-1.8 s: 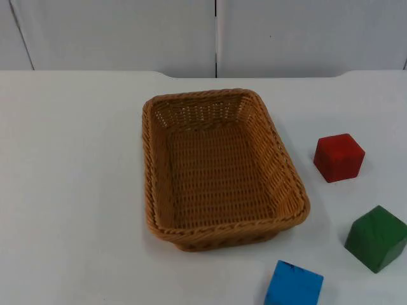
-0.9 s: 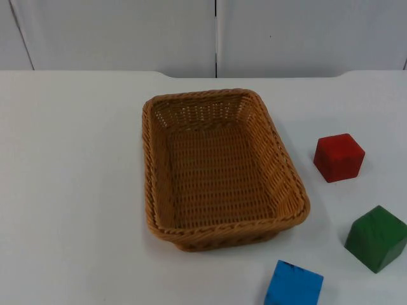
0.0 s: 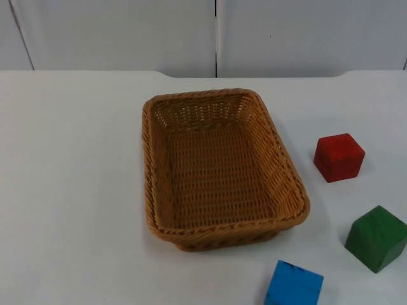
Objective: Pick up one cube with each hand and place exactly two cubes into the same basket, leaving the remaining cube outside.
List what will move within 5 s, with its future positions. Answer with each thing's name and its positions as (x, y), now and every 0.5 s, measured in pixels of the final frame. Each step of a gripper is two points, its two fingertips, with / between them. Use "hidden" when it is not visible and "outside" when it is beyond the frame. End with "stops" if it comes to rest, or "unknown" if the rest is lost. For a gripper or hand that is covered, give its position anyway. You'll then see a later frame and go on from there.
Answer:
robot's left gripper: outside outside outside outside outside outside (92, 68)/(155, 106) (209, 137)/(279, 200) (260, 200)/(344, 258) (285, 227)/(369, 282) (279, 265)/outside
robot's right gripper: outside outside outside outside (400, 60)/outside (355, 81)/(406, 76) (346, 90)/(396, 85) (339, 100)/(388, 92) (340, 101)/(389, 92) (344, 96)/(392, 84) (334, 137)/(378, 125)

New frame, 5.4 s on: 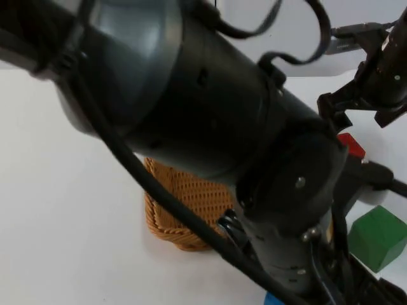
red cube: (339, 158) (339, 158) (339, 158) (339, 158) (346, 155) (353, 126) (360, 91) (375, 62) (380, 56) (363, 61) (312, 68)
blue cube: (293, 290) (292, 290) (291, 290) (291, 290) (292, 293) (304, 281) (320, 265) (317, 221) (308, 203) hidden hidden
robot's left gripper: (283, 283)/outside (285, 291)/outside (274, 290)/outside (273, 295)/outside (277, 298)/outside outside (305, 263)/(355, 285) (302, 195)/(353, 220) (296, 189)/(345, 216) (285, 174)/(330, 204) (210, 153)/(246, 173)
robot's right gripper: (328, 139)/(371, 127) (326, 140)/(370, 128) (324, 154)/(366, 142) (323, 154)/(365, 142) (332, 153)/(356, 147) (332, 152)/(355, 146) (344, 92)/(369, 86) (362, 45)/(390, 39) (364, 49)/(391, 43) (349, 53)/(376, 46) (303, 49)/(328, 40)

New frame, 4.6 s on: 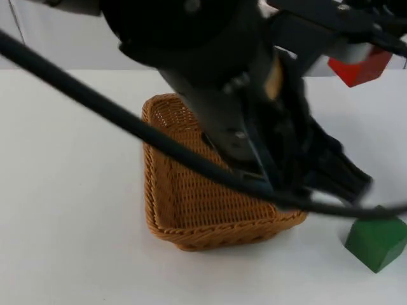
red cube: (360, 62) (300, 70) (248, 86) (228, 121) (223, 127) (219, 132) stops
blue cube: hidden hidden (222, 163) (213, 175) (214, 182) (215, 189) stops
robot's left gripper: (277, 169)/(320, 197) (206, 158)/(241, 178) (218, 154)/(249, 175) (207, 170)/(234, 191) (205, 184)/(231, 205) (205, 184)/(231, 206) (198, 179)/(237, 212) (185, 112)/(231, 145) outside/(186, 25) outside/(150, 2) outside
robot's right gripper: (347, 54)/(374, 47) (292, 47)/(317, 39) (233, 74)/(256, 67) (211, 120)/(232, 113) (207, 119)/(229, 112) (208, 131)/(229, 124) (203, 115)/(233, 106) outside outside outside outside

